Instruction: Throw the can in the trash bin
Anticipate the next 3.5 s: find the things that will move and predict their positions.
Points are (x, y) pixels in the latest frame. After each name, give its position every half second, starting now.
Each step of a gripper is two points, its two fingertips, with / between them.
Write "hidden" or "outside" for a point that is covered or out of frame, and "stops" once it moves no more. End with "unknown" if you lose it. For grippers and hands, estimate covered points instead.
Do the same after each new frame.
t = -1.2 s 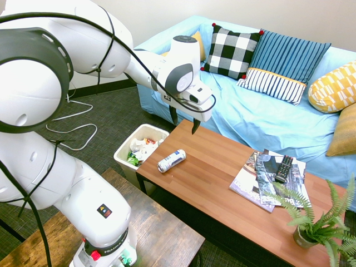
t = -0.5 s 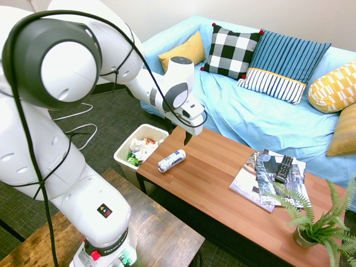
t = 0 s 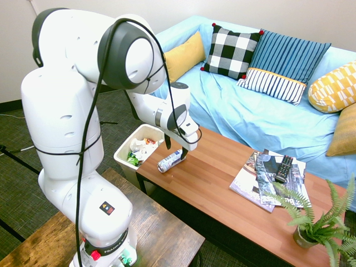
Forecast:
silver and blue drink can: (171, 161) (171, 161) (171, 161) (171, 161) (165, 148) (152, 134) (139, 130) (139, 129)
gripper: (182, 157)/(170, 148) (182, 161)/(170, 152) (179, 164)/(167, 156) (178, 165)/(168, 157) (177, 159)/(171, 155) (152, 128)/(148, 126) (142, 129)/(138, 128) (142, 127)/(138, 126)

